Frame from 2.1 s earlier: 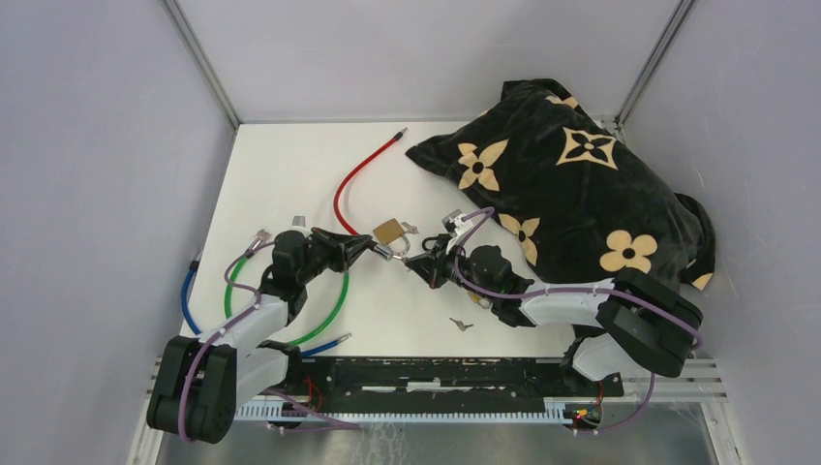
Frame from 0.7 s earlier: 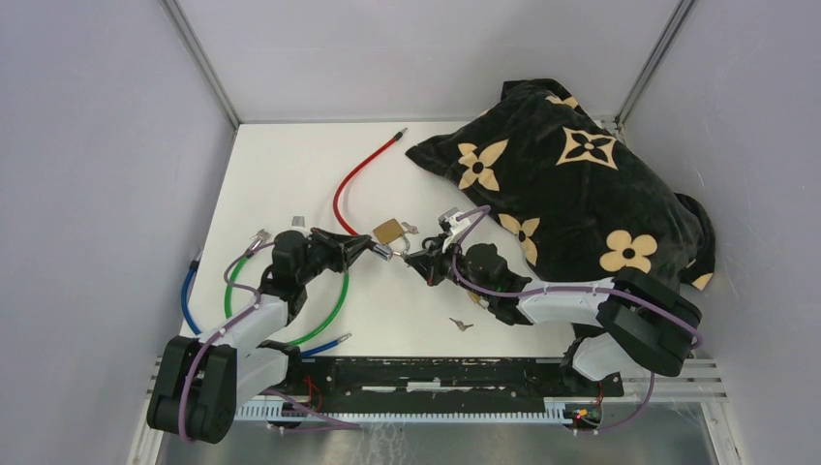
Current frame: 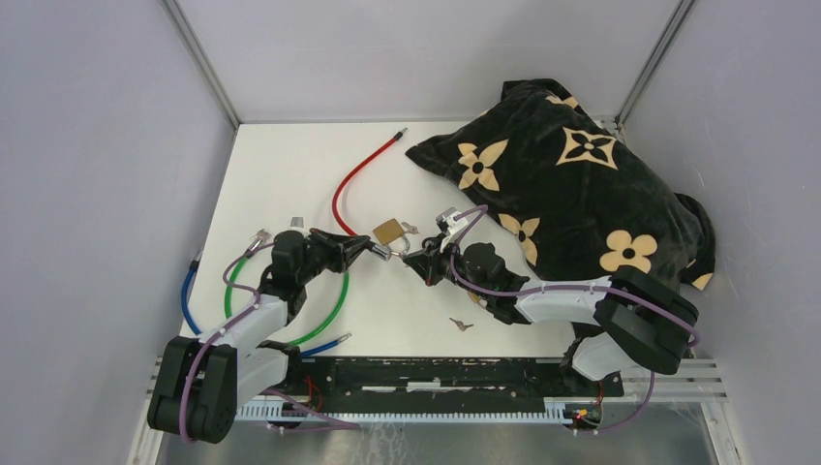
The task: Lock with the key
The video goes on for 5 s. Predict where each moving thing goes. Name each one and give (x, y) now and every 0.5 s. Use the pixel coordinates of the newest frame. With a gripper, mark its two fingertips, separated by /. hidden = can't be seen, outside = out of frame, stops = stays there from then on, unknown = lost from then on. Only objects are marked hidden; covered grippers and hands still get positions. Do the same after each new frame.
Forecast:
small silver key on ring: (402, 257) (401, 258) (400, 258) (400, 260) (400, 259) (400, 257) (398, 256) (397, 255) (396, 256) (404, 260) (418, 264)
robot's left gripper: (368, 239)/(368, 239) (368, 239)/(368, 239) (368, 239)/(368, 239) (368, 239)/(368, 239) (368, 239)/(368, 239) (368, 238)/(368, 238) (366, 237)/(366, 237) (365, 236)/(365, 236) (364, 238)/(364, 238) (362, 252)/(362, 252) (358, 276)/(366, 259)
robot's right gripper: (405, 257)/(405, 257) (406, 258)/(406, 258) (407, 259)/(407, 259) (407, 261)/(407, 261) (406, 260)/(406, 260) (405, 257)/(405, 257) (404, 253)/(404, 253) (401, 252)/(401, 252) (397, 256)/(397, 256) (412, 257)/(412, 257) (426, 260)/(426, 260)

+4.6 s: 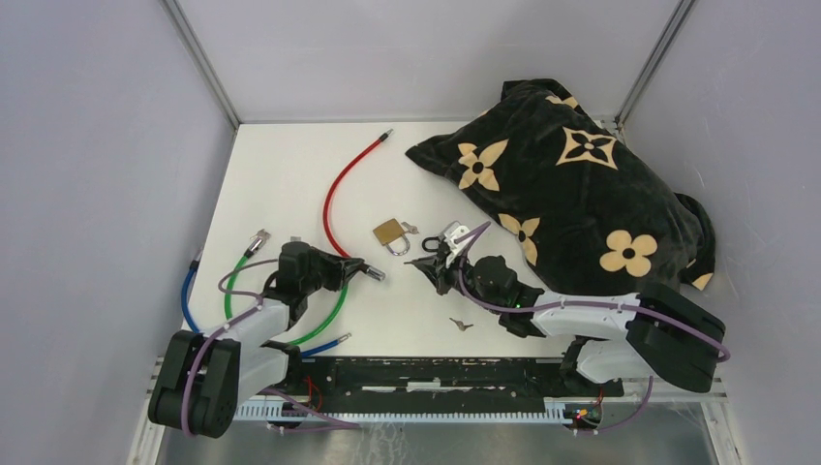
small silver key on ring: (410, 262) (421, 265) (425, 264) (426, 263) (428, 261) (427, 268) (423, 270) (422, 270) (422, 269) (426, 265) (436, 271)
robot's left gripper: (361, 261)/(361, 261) (360, 269)/(369, 254) (386, 242)/(391, 260) (417, 259)/(418, 275) (426, 261)/(426, 261) (422, 266)/(422, 266) (419, 271)/(419, 271) (419, 271)/(419, 271) (419, 271)/(419, 271) (415, 254)/(419, 279) (392, 273)/(383, 300)
robot's right gripper: (417, 260)/(417, 260) (428, 260)/(428, 260) (432, 259)/(432, 259) (432, 258)/(432, 258) (432, 257)/(432, 257) (427, 284)/(432, 249) (423, 276)/(424, 259) (421, 268)/(422, 265) (423, 267)/(423, 264) (431, 262)/(431, 262) (440, 267)/(440, 267)

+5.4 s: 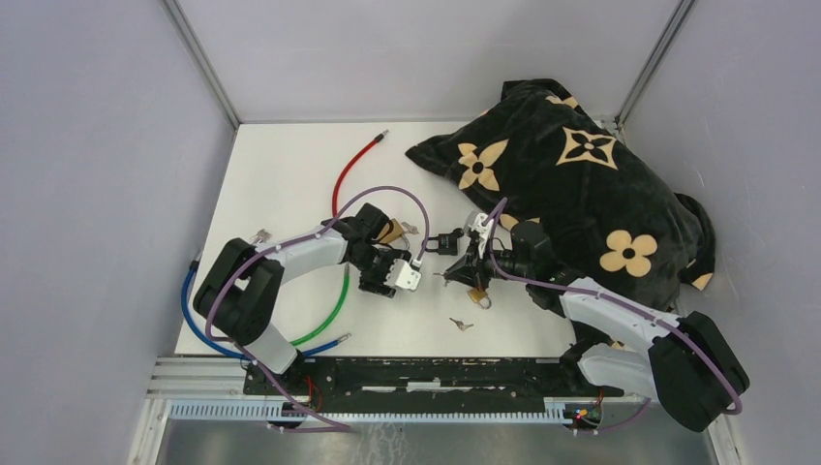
red cable lock: (335, 204) (336, 205) (340, 211) (344, 222) (347, 224) stops
robot's left gripper: (397, 272)/(388, 293) (397, 276)/(394, 281) (413, 268)/(413, 274) (421, 273)/(421, 279) (423, 267)/(424, 274) (424, 254)/(425, 260) (428, 258)/(429, 263) stops

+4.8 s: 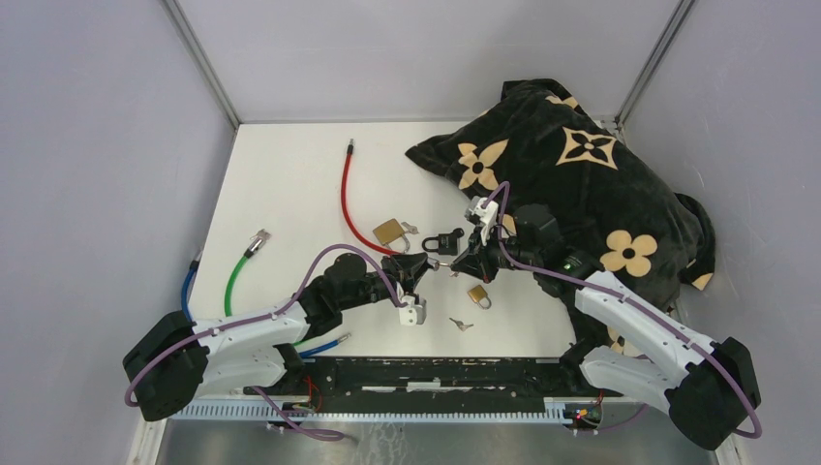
small silver key on ring: (448, 267) (447, 267) (443, 265) (439, 263) (431, 265) (452, 265) (457, 271) (453, 280) (446, 283) (445, 271) (457, 262)
robot's right gripper: (452, 265)/(452, 265) (451, 265)/(451, 265) (449, 263)/(449, 263) (443, 258)/(443, 258) (432, 261)/(432, 261) (460, 260)/(460, 260) (458, 263)/(458, 263) (456, 281)/(456, 281) (449, 282)/(449, 282) (445, 267)/(445, 267) (469, 257)/(469, 257)

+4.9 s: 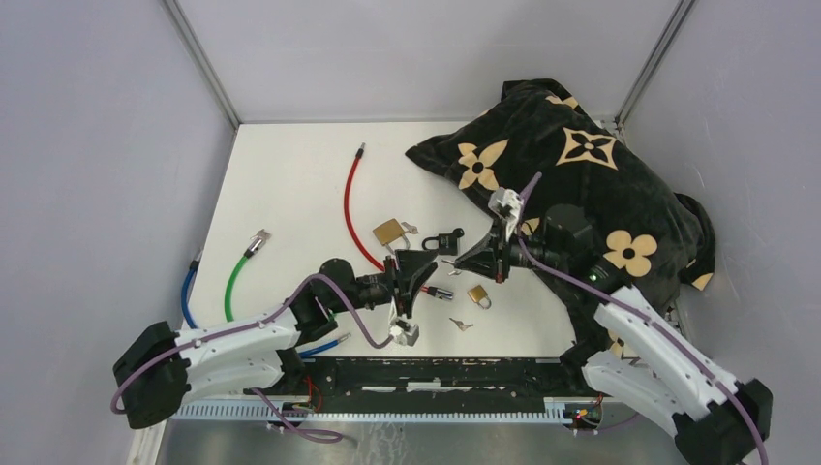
small silver key on ring: (452, 266) (474, 250) (496, 234) (498, 233) (466, 221) (454, 227) (447, 237) (440, 247) (442, 244) (443, 243) hidden
robot's left gripper: (438, 255)/(438, 265) (434, 258)/(435, 275) (437, 258)/(438, 275) (445, 240)/(449, 256) (435, 212)/(441, 236) (422, 239)/(421, 247) (436, 245)/(436, 245) (437, 246)/(437, 246) (436, 248)/(436, 248) (433, 254)/(433, 254) (429, 283)/(429, 283)
robot's right gripper: (455, 262)/(455, 262) (490, 229)/(490, 229) (504, 229)/(504, 229) (504, 232)/(504, 232) (471, 220)/(471, 220) (448, 245)/(448, 245) (443, 248)/(443, 248) (441, 244)/(441, 244) (440, 253)/(445, 245) (458, 261)/(467, 234) (439, 281)/(442, 253)

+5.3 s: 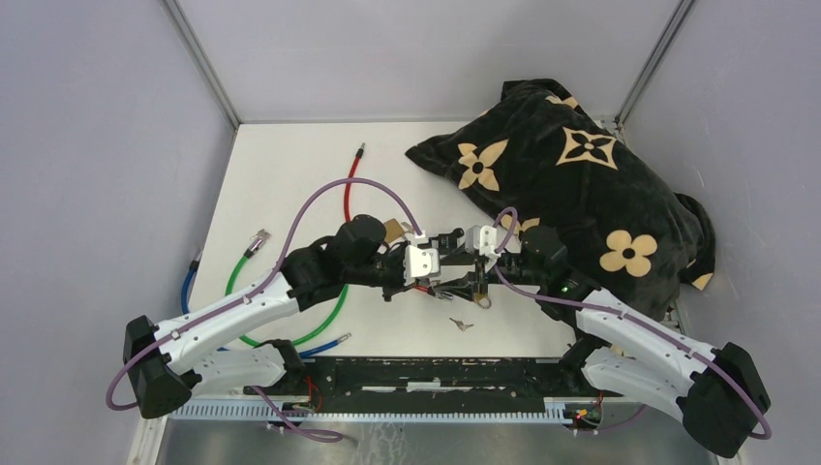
red cable lock: (355, 236) (355, 236) (355, 236) (355, 236) (355, 236) (355, 236) (350, 229) (349, 218) (355, 215) stops
small silver key on ring: hidden hidden hidden (447, 287) (468, 289) (475, 297) (477, 288) (467, 270) (447, 259) (442, 251) (441, 249)
robot's left gripper: (429, 283)/(429, 283) (430, 283)/(430, 283) (430, 284)/(430, 284) (421, 268)/(424, 299) (433, 285)/(432, 317) (448, 289)/(443, 308) (439, 290)/(438, 292) (422, 253)/(422, 255) (425, 232)/(426, 234) stops
robot's right gripper: (434, 286)/(436, 263) (433, 285)/(433, 275) (432, 283)/(432, 283) (451, 279)/(451, 279) (470, 287)/(470, 287) (478, 292)/(478, 292) (481, 293)/(481, 293) (466, 263)/(466, 263) (448, 256)/(448, 256) (444, 244)/(444, 244) (445, 243)/(445, 243)

